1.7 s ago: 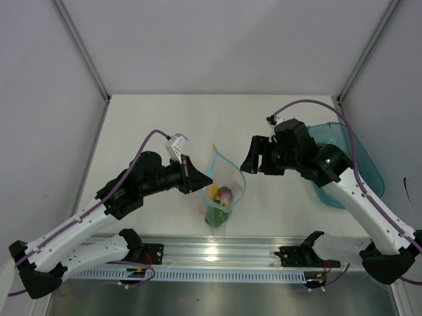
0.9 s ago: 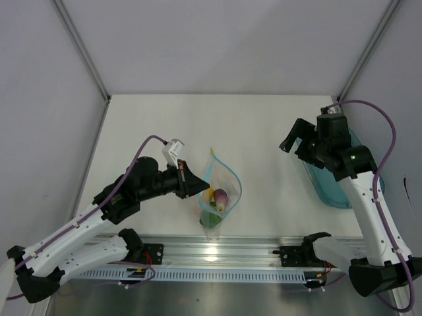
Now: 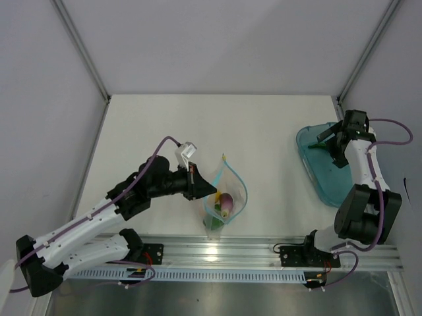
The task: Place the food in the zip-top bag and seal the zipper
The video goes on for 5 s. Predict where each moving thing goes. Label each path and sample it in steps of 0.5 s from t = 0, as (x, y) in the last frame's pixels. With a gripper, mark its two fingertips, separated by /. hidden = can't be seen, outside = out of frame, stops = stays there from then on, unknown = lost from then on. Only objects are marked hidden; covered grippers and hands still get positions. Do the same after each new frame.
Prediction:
long green chili pepper: (323, 147) (323, 147) (323, 147) (323, 147) (326, 153) (326, 151) (318, 141) (282, 152) (238, 180) (231, 180) hidden
robot's right gripper: (321, 143)/(334, 161) (330, 144)/(342, 161) (334, 143)/(344, 159) (334, 147)/(343, 161) (336, 151)/(340, 157) (335, 153)/(338, 158) (338, 127)/(343, 132) (279, 128)/(286, 130) (222, 176)/(228, 174) (230, 167)/(237, 169) (222, 176)/(229, 177)

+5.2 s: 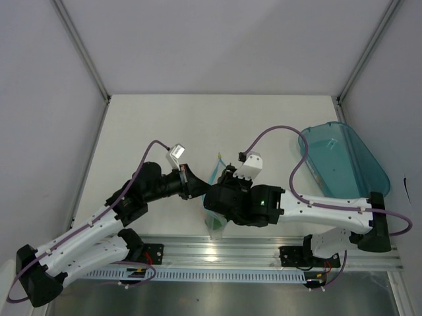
clear zip-top bag with blue zipper: (219, 198) (216, 198) (215, 197) (214, 199) (216, 192) (217, 195) (209, 188) (209, 192) (210, 198) (212, 207) (207, 210)
long green chili pepper: hidden hidden (220, 192) (218, 194) (215, 193) (214, 198) (208, 194) (207, 199) (208, 204) (212, 210) (206, 210)
robot's left gripper: (213, 187)/(213, 187) (212, 186)/(212, 186) (212, 186)/(212, 186) (212, 187)/(212, 187) (210, 186)/(210, 186) (209, 189)/(209, 189) (201, 187)/(201, 187) (202, 186)/(202, 186) (203, 190)/(203, 190) (209, 197)/(209, 197) (207, 194)/(212, 201)
robot's right gripper: (221, 178)/(228, 180) (215, 181)/(234, 184) (222, 178)/(240, 179) (227, 187)/(238, 187) (222, 186)/(222, 186) (222, 179)/(222, 179) (207, 170)/(207, 170) (210, 180)/(212, 180) (210, 193)/(219, 189) (214, 196)/(214, 196) (209, 199)/(209, 199)

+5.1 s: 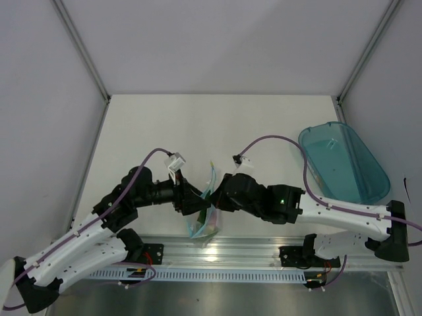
clear zip-top bag with blue zipper: (205, 210) (206, 211) (211, 207) (210, 207) (209, 212) (211, 228) (207, 244) (207, 245) (207, 239) (203, 223) (202, 224)
long green chili pepper: (204, 209) (205, 209) (206, 204) (208, 206) (210, 213) (213, 229) (210, 244) (210, 244) (211, 241) (208, 225) (208, 225)
robot's left gripper: (205, 195)/(211, 204) (202, 201)/(209, 211) (204, 205)/(213, 216) (204, 205)/(209, 209) (204, 210)/(204, 210) (205, 226)/(205, 226) (198, 243)/(198, 243) (198, 245)/(198, 245) (200, 244)/(199, 244) (198, 207)/(204, 224) (205, 186)/(211, 194)
robot's right gripper: (209, 198)/(209, 198) (213, 198)/(213, 198) (209, 191)/(209, 191) (206, 191)/(208, 193) (217, 176)/(231, 179) (234, 185)/(244, 178) (235, 206)/(233, 191) (227, 214)/(221, 200) (217, 217)/(217, 217) (214, 207)/(214, 207) (212, 205)/(212, 205)

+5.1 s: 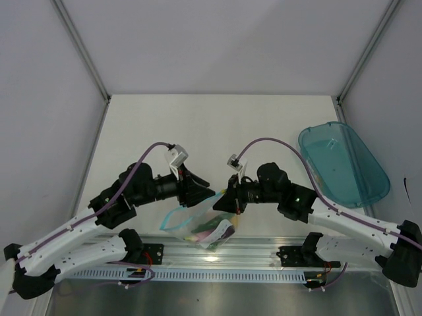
clear zip-top bag with blue zipper: (202, 224) (203, 224) (202, 222) (201, 222) (203, 223) (206, 223) (205, 224) (208, 222) (211, 217) (211, 218) (210, 220)
long green chili pepper: (208, 225) (208, 225) (206, 223) (205, 224) (206, 225) (211, 225) (211, 225) (214, 222) (219, 215) (218, 216) (217, 219)
robot's left gripper: (210, 184)/(215, 191) (218, 185)/(222, 191) (222, 187)/(224, 190) (224, 189)/(225, 190) (225, 193)/(225, 193) (225, 196)/(225, 196) (228, 198)/(228, 198) (229, 194)/(229, 194) (226, 190)/(226, 190) (223, 193)/(223, 193) (224, 199)/(224, 199)
robot's right gripper: (213, 207)/(213, 207) (213, 206)/(213, 206) (211, 207)/(211, 207) (211, 208)/(211, 208) (213, 207)/(213, 207) (215, 208)/(216, 208) (223, 205)/(223, 205) (224, 197)/(224, 197) (230, 185)/(230, 185) (226, 195)/(228, 192) (225, 202)/(225, 200)

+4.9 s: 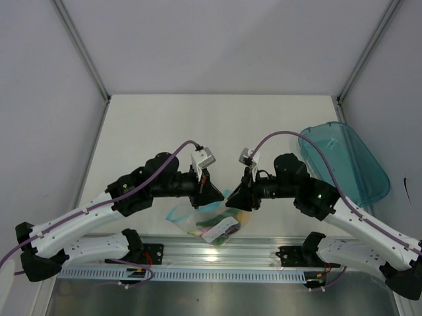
clear zip-top bag with blue zipper: (210, 220) (209, 222) (209, 221) (212, 205) (211, 213) (210, 218) (208, 219) stops
long green chili pepper: (217, 219) (216, 220) (217, 219) (217, 205) (218, 213) (218, 217) (217, 217) (216, 217) (215, 218) stops
robot's left gripper: (224, 197)/(224, 197) (223, 201)/(223, 201) (204, 181)/(215, 197) (210, 184)/(220, 200) (217, 193)/(217, 193) (215, 200)/(215, 200) (215, 203)/(215, 203) (215, 204)/(215, 204) (216, 205)/(216, 205) (216, 193)/(220, 200) (220, 197)/(221, 198)
robot's right gripper: (226, 203)/(227, 199) (224, 204)/(224, 204) (223, 200)/(223, 200) (221, 190)/(221, 190) (224, 195)/(224, 195) (220, 201)/(222, 197) (219, 201)/(219, 197) (221, 200)/(220, 199) (221, 202)/(221, 202) (214, 205)/(214, 205) (217, 205)/(217, 205)

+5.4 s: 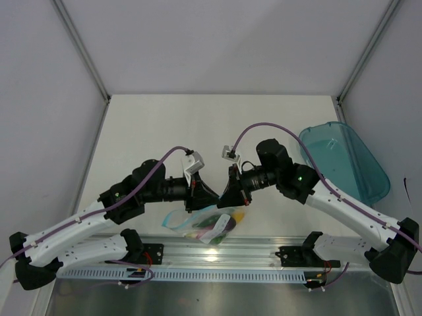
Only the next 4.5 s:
clear zip-top bag with blue zipper: (206, 223) (206, 222) (208, 220) (211, 214) (211, 213) (207, 220) (206, 224) (205, 224) (208, 218) (217, 201)
long green chili pepper: (212, 220) (212, 219) (214, 217) (217, 213) (218, 214) (213, 219) (211, 222) (210, 223) (211, 217) (217, 201)
robot's left gripper: (220, 198)/(221, 200) (220, 201)/(220, 201) (218, 200)/(218, 200) (212, 202)/(212, 202) (204, 207)/(204, 207) (205, 210)/(205, 210) (206, 210)/(206, 210) (205, 211)/(205, 211) (201, 204)/(201, 204) (195, 200)/(195, 200)
robot's right gripper: (217, 205)/(217, 205) (217, 205)/(217, 205) (219, 198)/(219, 198) (229, 185)/(229, 185) (238, 176)/(238, 176) (226, 186)/(231, 174) (214, 208)/(213, 197) (212, 207)/(213, 204) (211, 193)/(211, 193) (237, 171)/(237, 171)

